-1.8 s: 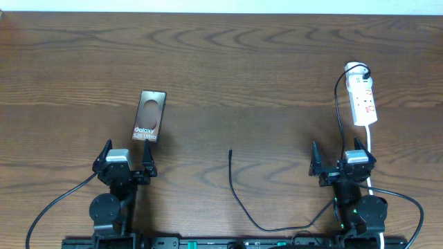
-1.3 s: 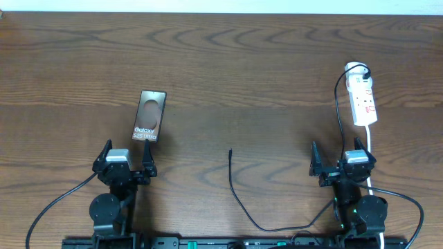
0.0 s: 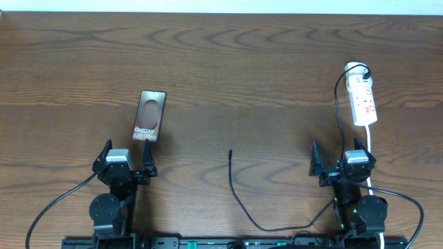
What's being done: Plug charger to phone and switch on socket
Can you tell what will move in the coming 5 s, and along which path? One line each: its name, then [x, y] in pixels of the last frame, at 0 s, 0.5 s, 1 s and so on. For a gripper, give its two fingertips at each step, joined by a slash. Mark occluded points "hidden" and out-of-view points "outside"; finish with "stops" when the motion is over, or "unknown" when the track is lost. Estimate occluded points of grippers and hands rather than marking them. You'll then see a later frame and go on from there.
robot's left gripper: [112, 143]/[146, 143] [112, 143]/[146, 143] [112, 142]/[146, 143] [109, 137]/[144, 137] [109, 79]/[145, 81] [123, 86]/[154, 86] [120, 86]/[155, 86] [108, 74]/[144, 72] [121, 92]/[153, 91] [126, 103]/[157, 103] [132, 105]/[163, 106]

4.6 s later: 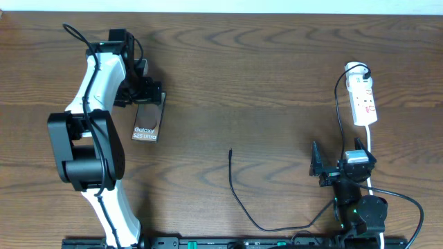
robot's left gripper: [127, 104]/[158, 103] [132, 107]/[163, 108] [133, 114]/[163, 115] [134, 110]/[164, 112] [135, 118]/[165, 119] [135, 115]/[165, 118] [138, 113]/[167, 118] [137, 113]/[166, 118] stops

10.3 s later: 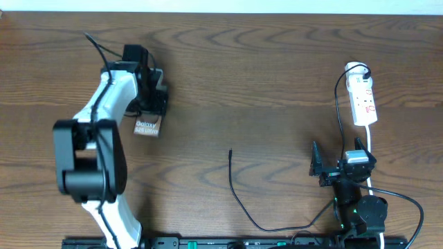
Galaxy smartphone: [151, 110] [163, 76] [159, 71] [156, 67] [152, 62] [147, 63] [151, 77] [160, 95] [167, 96] [185, 96] [198, 97]
robot's left gripper: [141, 108]/[163, 111] [151, 76]/[174, 75] [146, 72]/[157, 57] [150, 76]/[152, 51] [154, 73]/[152, 45] [151, 72]/[148, 44] [145, 92]/[147, 66] [151, 105]/[157, 81] [165, 103]/[171, 80] [182, 103]/[188, 80] [189, 105]/[194, 81]
robot's right gripper: [315, 143]/[353, 139] [315, 143]/[353, 139] [315, 143]/[353, 139] [314, 142]/[349, 143] [313, 128]/[342, 138] [281, 87]/[304, 96] [250, 82]/[263, 102] [219, 94]/[229, 93] [195, 100]/[208, 95] [191, 100]/[205, 96] [192, 94]/[205, 93]

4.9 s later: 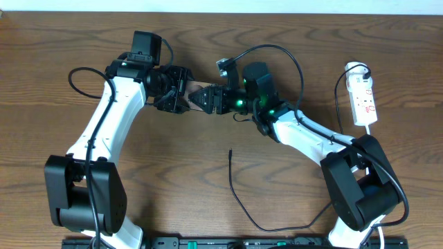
Galaxy smartphone: [197, 96] [201, 98] [201, 98] [201, 98] [202, 97] [209, 89] [225, 63] [219, 40] [208, 41] [203, 45] [199, 47]
robot's left gripper: [188, 105]/[193, 81] [193, 106]/[198, 82] [193, 106]/[199, 82] [192, 106]/[199, 82] [192, 106]/[199, 82] [194, 109]/[203, 78] [182, 79]/[193, 52] [180, 34]/[188, 12] [184, 35]/[189, 9] [190, 35]/[196, 13] [192, 37]/[198, 20]
robot's right gripper: [190, 96]/[204, 94] [192, 96]/[203, 96] [195, 98]/[202, 99] [197, 99]/[199, 99] [197, 99]/[197, 99] [204, 95]/[204, 95] [236, 64]/[236, 64] [225, 38]/[224, 38] [213, 41]/[213, 41] [201, 47]/[201, 47] [199, 49]/[199, 49]

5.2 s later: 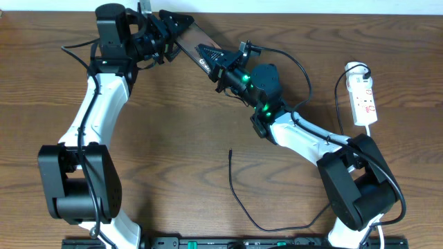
Galaxy smartphone: [197, 47] [196, 47] [195, 49] [194, 50] [194, 50] [195, 50] [195, 47] [196, 47] [163, 44] [122, 47] [119, 55]
robot's left gripper: [189, 36]/[194, 20] [189, 35]/[193, 21] [190, 36]/[193, 21] [190, 36]/[193, 22] [191, 34]/[193, 23] [193, 33]/[195, 26] [194, 30]/[194, 29] [194, 30]/[194, 29] [162, 25]/[162, 24] [108, 31]/[108, 30] [116, 36]/[116, 35]
robot's right gripper: [199, 49]/[199, 49] [199, 49]/[199, 49] [195, 51]/[195, 52] [195, 53]/[195, 54] [195, 53]/[195, 54] [196, 52]/[195, 53] [196, 51]/[196, 51] [198, 41]/[193, 63] [198, 38]/[192, 65] [198, 45]/[200, 66] [205, 59]/[228, 79]

